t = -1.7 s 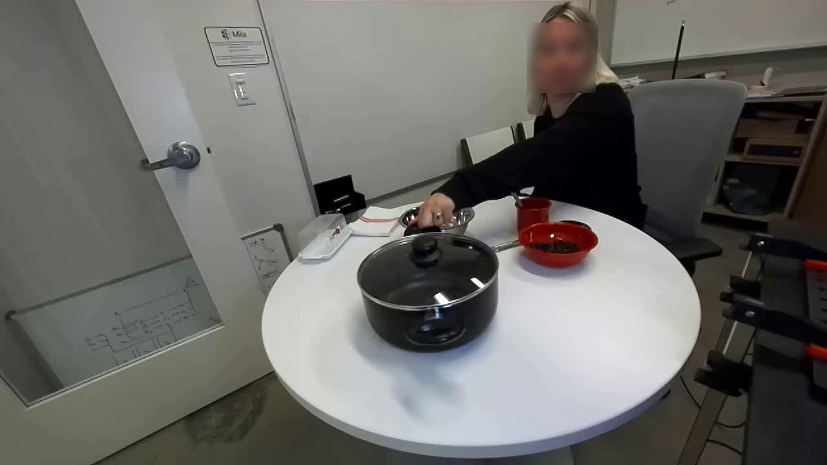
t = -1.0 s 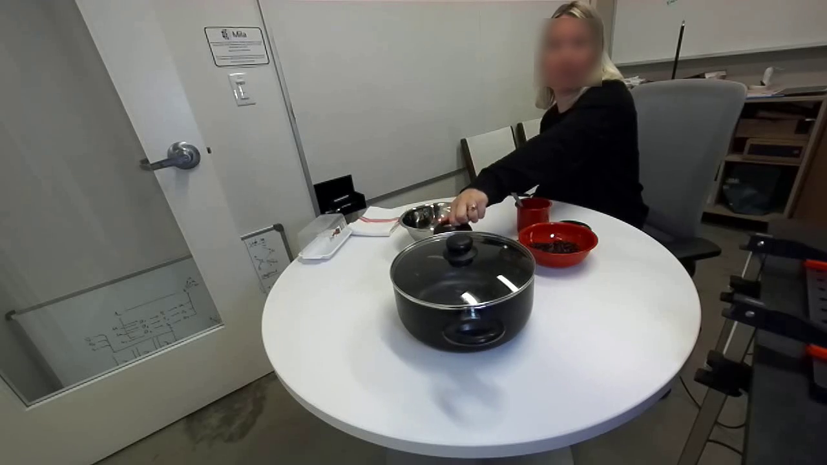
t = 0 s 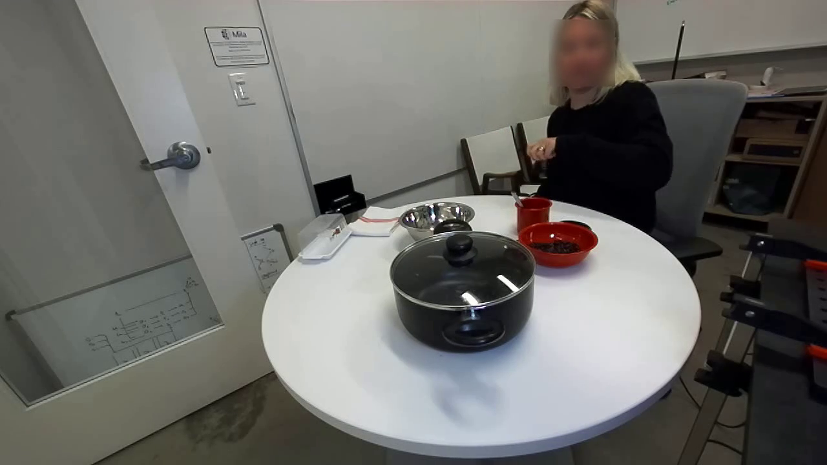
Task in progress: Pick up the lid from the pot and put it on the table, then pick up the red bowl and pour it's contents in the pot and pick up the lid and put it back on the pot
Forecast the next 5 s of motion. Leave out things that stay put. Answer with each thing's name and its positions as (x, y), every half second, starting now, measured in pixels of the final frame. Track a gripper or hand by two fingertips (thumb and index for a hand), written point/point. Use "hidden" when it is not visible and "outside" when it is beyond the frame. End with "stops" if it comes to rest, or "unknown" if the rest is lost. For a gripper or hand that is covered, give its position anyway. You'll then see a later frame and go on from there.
red bowl with dark contents: (558, 244) (558, 244) (558, 244) (558, 244) (558, 244) (558, 244) (558, 244) (558, 244) (567, 251) (580, 258) (583, 260)
red cup: (532, 216) (532, 216) (532, 216) (519, 212) (477, 202) (448, 195) stops
steel bowl: (437, 221) (437, 221) (437, 221) (436, 221) (434, 222) (432, 222) (417, 222) (393, 221) stops
metal serving spoon: (540, 236) (540, 236) (540, 236) (540, 236) hidden hidden (451, 219) stops
human hand: (535, 147)/(527, 152) (556, 159)/(547, 163) (577, 170)/(566, 173) (568, 180)/(557, 182) (502, 183)/(492, 190) (461, 188)/(452, 193) (453, 193)/(444, 199) (459, 192)/(450, 205) (545, 207)/(535, 214) (593, 225)/(583, 235) (631, 218)/(621, 227)

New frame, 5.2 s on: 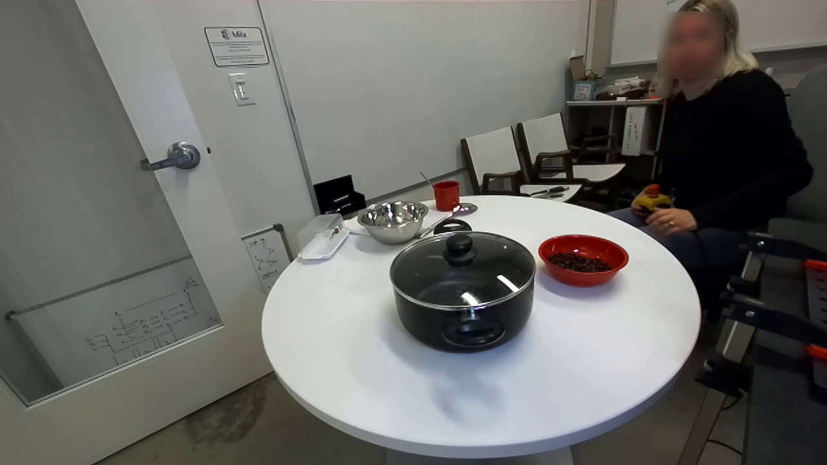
human hand: (656, 212)/(646, 221) (727, 209)/(718, 216) (743, 201)/(733, 206) (755, 193)/(744, 196) (768, 185)/(755, 186) (771, 185)/(758, 187) (774, 185)/(761, 187) (781, 185)/(768, 189) stops
gripper: outside (546, 7)/(528, 4) (463, 64)/(431, 65) (451, 126)/(422, 134) (443, 133)/(420, 149) (439, 136)/(417, 153) (442, 172)/(420, 190) (454, 202)/(432, 219) (473, 225)/(452, 241) (457, 226)/(438, 241) (461, 235)/(444, 251)

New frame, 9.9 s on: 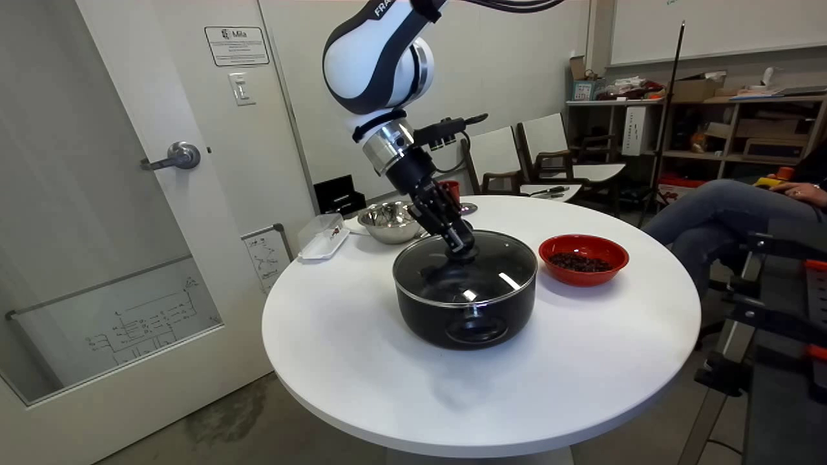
glass lid with black knob: (465, 266) (461, 261) (457, 256) (453, 248) (456, 228) (468, 210) (482, 201) (497, 193) (511, 183) (514, 176) (514, 177)
gripper: (469, 238)/(462, 248) (469, 237)/(461, 248) (461, 226)/(453, 236) (456, 219)/(448, 229) (463, 200)/(452, 208) (476, 184)/(462, 190) (494, 179)/(479, 183) (508, 173)/(491, 177) (523, 165)/(505, 168) stops

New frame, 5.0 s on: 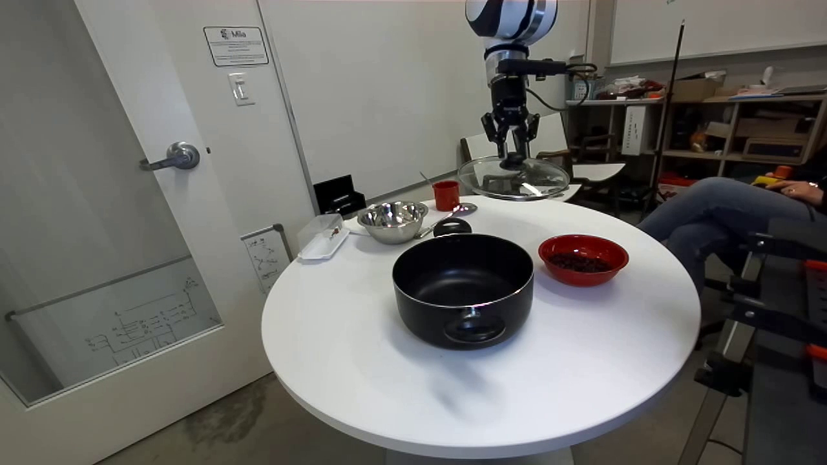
glass lid with black knob: (514, 177) (513, 183) (511, 190) (509, 200) (506, 212) (504, 221) (505, 226) (505, 228) (506, 230) stops
gripper: (526, 161)/(508, 162) (524, 171)/(506, 172) (522, 173)/(504, 174) (524, 196)/(506, 198) (517, 204)/(500, 206) (518, 207)/(501, 209) (518, 212)/(501, 213) (518, 213)/(501, 214) (519, 216)/(502, 218) stops

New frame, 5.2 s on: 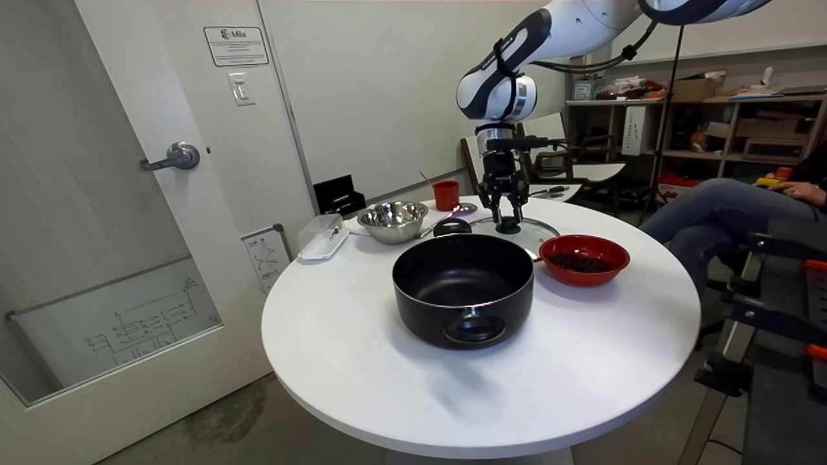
gripper: (521, 224)/(504, 226) (521, 226)/(504, 228) (522, 228)/(505, 230) (522, 231)/(505, 233) (527, 223)/(499, 226) (521, 205)/(489, 208) (491, 180)/(457, 182) (471, 180)/(437, 181) (479, 187)/(446, 188) (491, 188)/(459, 189) (493, 186)/(461, 187)

